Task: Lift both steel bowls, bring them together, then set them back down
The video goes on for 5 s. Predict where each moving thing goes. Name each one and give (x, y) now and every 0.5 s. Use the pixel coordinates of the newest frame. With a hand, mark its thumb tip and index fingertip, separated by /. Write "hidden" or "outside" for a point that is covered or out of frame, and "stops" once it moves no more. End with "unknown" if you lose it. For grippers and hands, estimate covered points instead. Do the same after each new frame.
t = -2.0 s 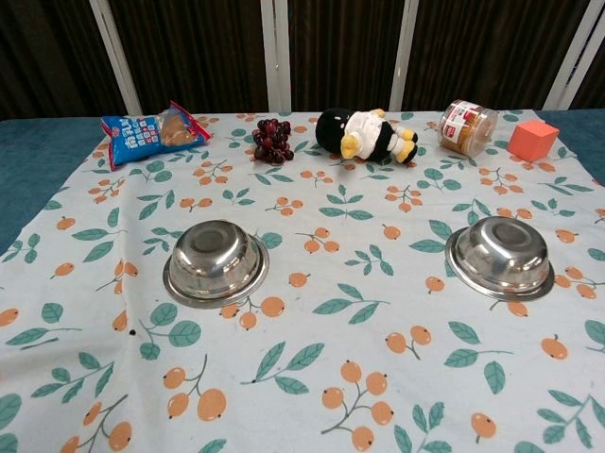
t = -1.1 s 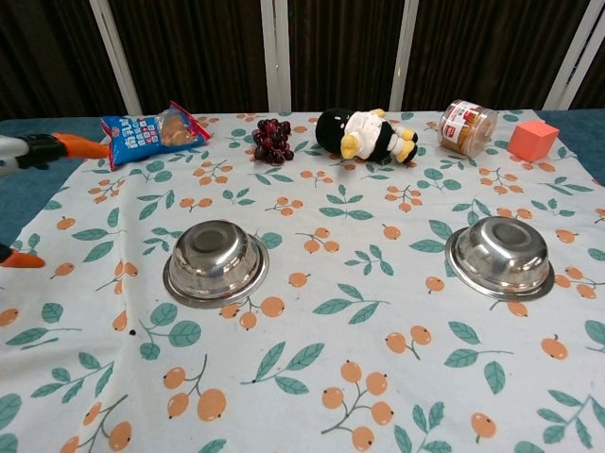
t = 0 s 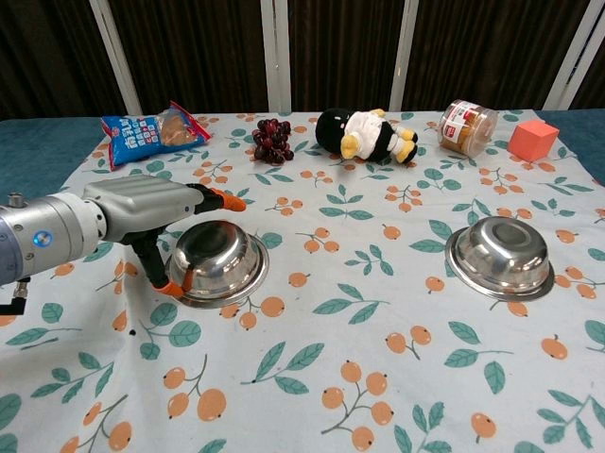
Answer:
steel bowl: (216, 263) (228, 260) (239, 257) (220, 230) (176, 165) (127, 110) (115, 100) (123, 111) (126, 119) (126, 123) (136, 119)
steel bowl: (500, 258) (500, 258) (500, 258) (500, 258) (500, 258) (500, 258) (500, 258) (500, 257) (497, 257) (492, 255) (492, 215)
left robot hand: (181, 293)/(245, 206) (199, 295)/(263, 210) (212, 293)/(268, 220) (193, 268)/(248, 191) (151, 206)/(203, 120) (108, 153)/(150, 61) (98, 146)/(138, 50) (105, 157)/(146, 64) (108, 162)/(149, 72) (109, 166)/(149, 78) (119, 163)/(159, 72)
right robot hand: outside outside outside outside outside (542, 264)/(480, 175) (520, 284)/(457, 199) (526, 296)/(462, 214) (523, 300)/(460, 218) (509, 292)/(456, 220) (503, 251)/(460, 177)

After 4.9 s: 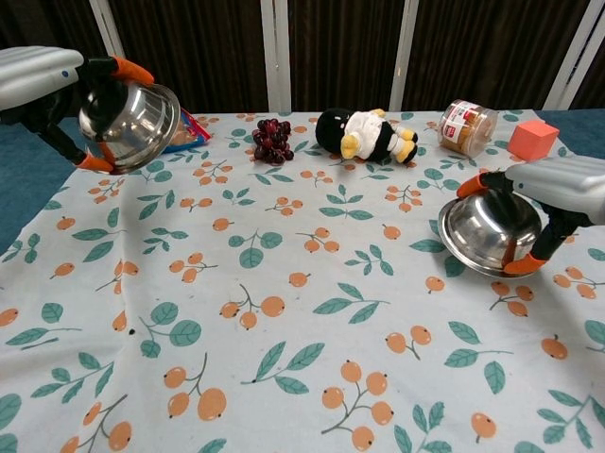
steel bowl: (130, 126) (163, 93) (219, 94) (259, 74) (292, 76) (307, 79) (302, 62) (324, 63) (324, 56) (276, 54) (238, 136)
steel bowl: (491, 231) (496, 150) (483, 51) (426, 64) (378, 80) (368, 80) (392, 70) (368, 73) (366, 69) (449, 62) (527, 102)
left robot hand: (112, 168)/(153, 80) (147, 145)/(184, 38) (203, 149)/(241, 36) (242, 136)/(281, 10) (271, 139)/(313, 8) (285, 142)/(330, 8) (282, 127)/(325, 1) (306, 129)/(346, 0) (312, 123)/(345, 0) (269, 123)/(302, 0) (218, 191)/(271, 91)
right robot hand: (505, 269)/(458, 193) (497, 181)/(472, 111) (480, 38)/(487, 57) (423, 42)/(429, 69) (379, 51)/(383, 79) (374, 49)/(375, 79) (401, 42)/(399, 73) (374, 38)/(375, 76) (378, 23)/(374, 67) (452, 47)/(458, 49) (537, 122)/(515, 75)

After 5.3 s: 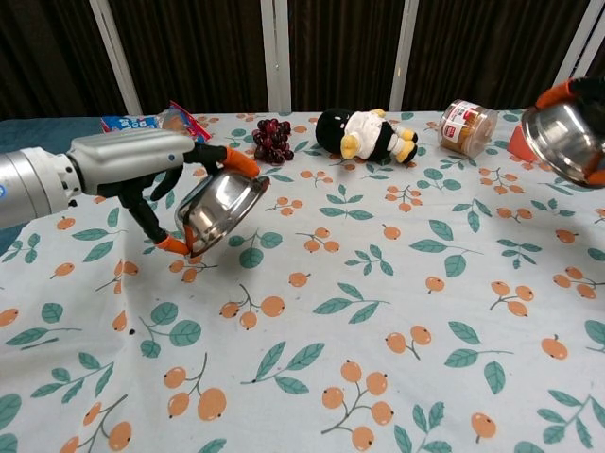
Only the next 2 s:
steel bowl: (221, 210) (225, 241) (230, 247) (227, 250) (227, 251)
steel bowl: (567, 141) (583, 213) (561, 241) (532, 251) (527, 250)
left robot hand: (188, 250)/(258, 173) (191, 278)/(257, 204) (195, 280)/(259, 206) (190, 274)/(253, 190) (182, 266)/(251, 167)
right robot hand: (586, 179)/(537, 105) (603, 245)/(550, 177) (586, 263)/(528, 194) (562, 242)/(510, 169) (559, 216)/(510, 139)

